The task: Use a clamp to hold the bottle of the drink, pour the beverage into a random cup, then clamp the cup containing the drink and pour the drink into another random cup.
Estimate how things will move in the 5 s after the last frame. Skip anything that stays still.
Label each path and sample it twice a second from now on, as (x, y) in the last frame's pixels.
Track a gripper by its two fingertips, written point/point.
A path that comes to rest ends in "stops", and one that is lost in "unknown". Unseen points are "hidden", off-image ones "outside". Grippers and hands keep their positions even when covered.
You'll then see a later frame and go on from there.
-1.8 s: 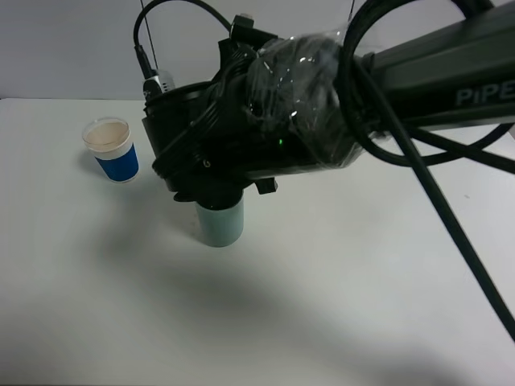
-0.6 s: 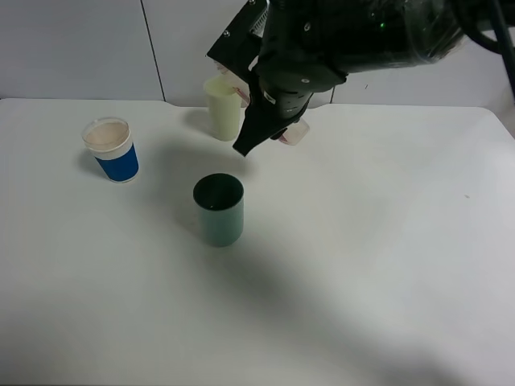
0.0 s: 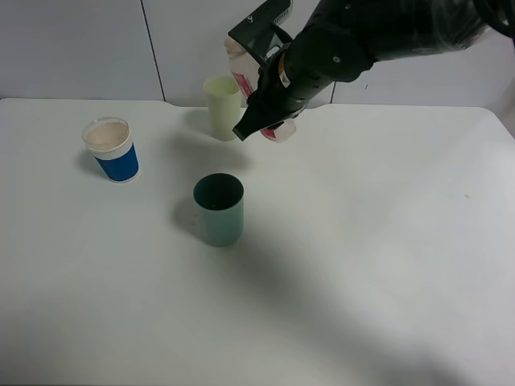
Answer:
clear bottle with pink label: (260, 91) (281, 117) (302, 127) (322, 110) (347, 94) (357, 102) (361, 116) (364, 130) (362, 127) stops
right gripper: (237, 137)/(260, 94) (262, 162)/(279, 125) (286, 170)/(298, 137) (305, 160)/(312, 128) (326, 147)/(333, 116) (332, 147)/(340, 120) (332, 152)/(342, 130) (332, 157)/(344, 140) (330, 155)/(343, 138) (328, 152)/(342, 136) (330, 147)/(342, 132)

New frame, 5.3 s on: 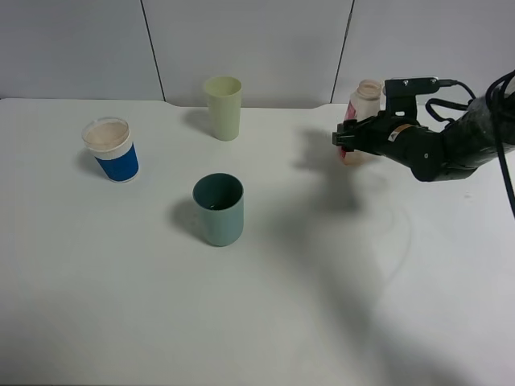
right gripper: (333, 140)/(341, 125) (337, 132)/(344, 117) (345, 112)/(352, 97) (359, 83)/(371, 64) (383, 51)/(401, 28) (424, 42)/(443, 21) (465, 58)/(486, 37) outside outside outside outside

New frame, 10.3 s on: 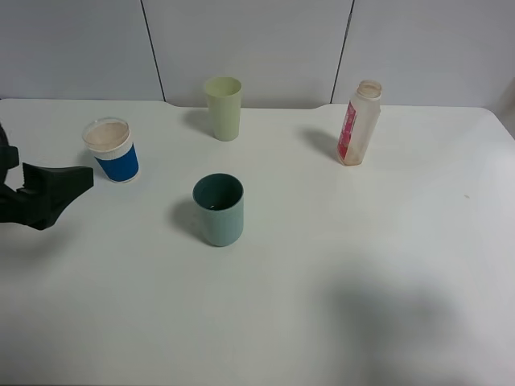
left gripper: (93, 176)/(18, 155) (141, 197)/(77, 174) (179, 217)/(124, 185) (201, 226)/(150, 190) (210, 231)/(162, 194) (211, 238)/(165, 202) (210, 250)/(165, 214) (209, 259)/(164, 223) (214, 254)/(169, 218) (223, 249)/(177, 214) (235, 247)/(189, 211)

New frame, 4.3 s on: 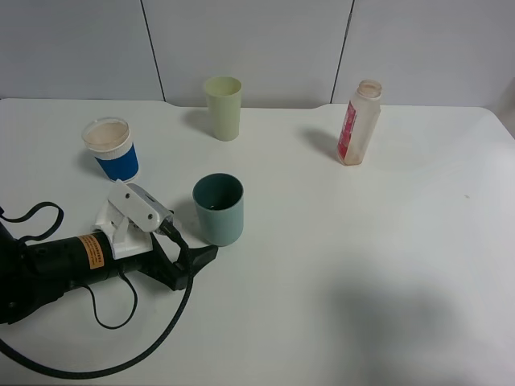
teal cup: (219, 209) (219, 209) (219, 209) (219, 209) (220, 209) (226, 208) (231, 204) (215, 187) (172, 164) (125, 160) (78, 159)
left gripper: (217, 250)/(172, 215) (229, 248)/(184, 212) (241, 245)/(195, 210) (253, 241)/(206, 205) (262, 232)/(214, 197) (262, 231)/(219, 199) (260, 225)/(222, 199) (245, 209)/(205, 185) (205, 184)/(164, 167) (159, 177)/(117, 163) (114, 174)/(72, 162)

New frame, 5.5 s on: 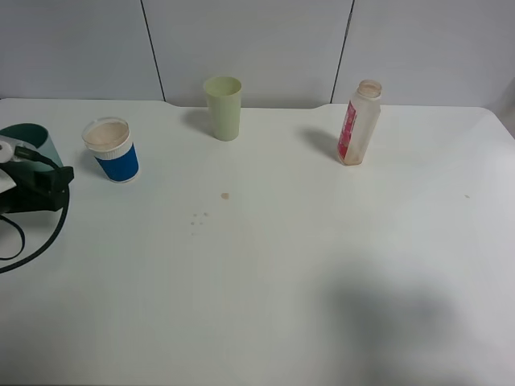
teal cup: (34, 158) (11, 117) (2, 109) (26, 107) (40, 106) (42, 107) (43, 107) (46, 108) (50, 107) (53, 106) (55, 104)
left gripper: (72, 172)/(31, 161) (48, 133)/(7, 123) (41, 125)/(1, 116) (60, 126)/(21, 113) (70, 127)/(34, 111) (69, 129)/(36, 110) (68, 130)/(37, 109) (68, 130)/(40, 106) (70, 130)/(43, 102) (71, 128)/(46, 99) (72, 126)/(49, 95)

